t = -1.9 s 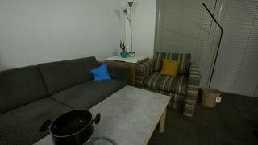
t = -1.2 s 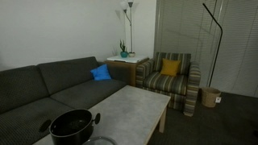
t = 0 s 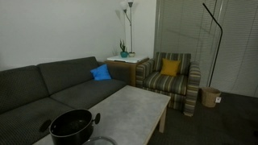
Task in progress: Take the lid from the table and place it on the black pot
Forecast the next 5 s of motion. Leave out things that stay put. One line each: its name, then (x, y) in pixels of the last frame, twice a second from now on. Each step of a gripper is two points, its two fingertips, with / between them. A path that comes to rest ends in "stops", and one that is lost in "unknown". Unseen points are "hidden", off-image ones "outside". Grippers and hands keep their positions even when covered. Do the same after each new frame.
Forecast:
gripper: outside outside outside outside (24, 112)/(0, 106) (43, 121)/(22, 114) (60, 124)/(41, 115) (85, 133)/(69, 124) (83, 143)/(68, 135) (80, 142)/(67, 132) outside/(64, 143)

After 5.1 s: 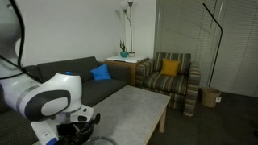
gripper: outside outside outside outside outside outside/(91, 142) outside/(90, 143) outside outside outside (112, 143)/(108, 141)

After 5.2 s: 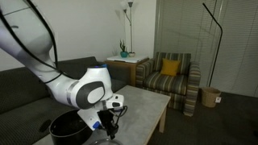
glass pot lid: (104, 143) hidden hidden hidden hidden (104, 143) (104, 143) (104, 143) (104, 143) (107, 138) (96, 129)
gripper: (113, 138)/(110, 135) (107, 141)/(102, 135) outside/(92, 142) outside outside outside outside outside outside (109, 136)/(103, 135) (101, 122)/(95, 121)

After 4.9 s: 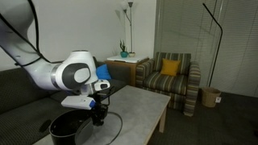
glass pot lid: (99, 130) (78, 123) (66, 120) (63, 122) (71, 118) (75, 118) (74, 120) (73, 120) (71, 121) (70, 122) (69, 123)
gripper: (103, 124)/(97, 123) (83, 116)/(77, 115) (71, 113)/(65, 112) (67, 114)/(61, 115) (76, 112)/(70, 113) (80, 113)/(73, 114) (79, 113)/(73, 114) (78, 113)/(71, 114) (77, 115)/(70, 115) (75, 117)/(68, 117) (77, 118)/(65, 118)

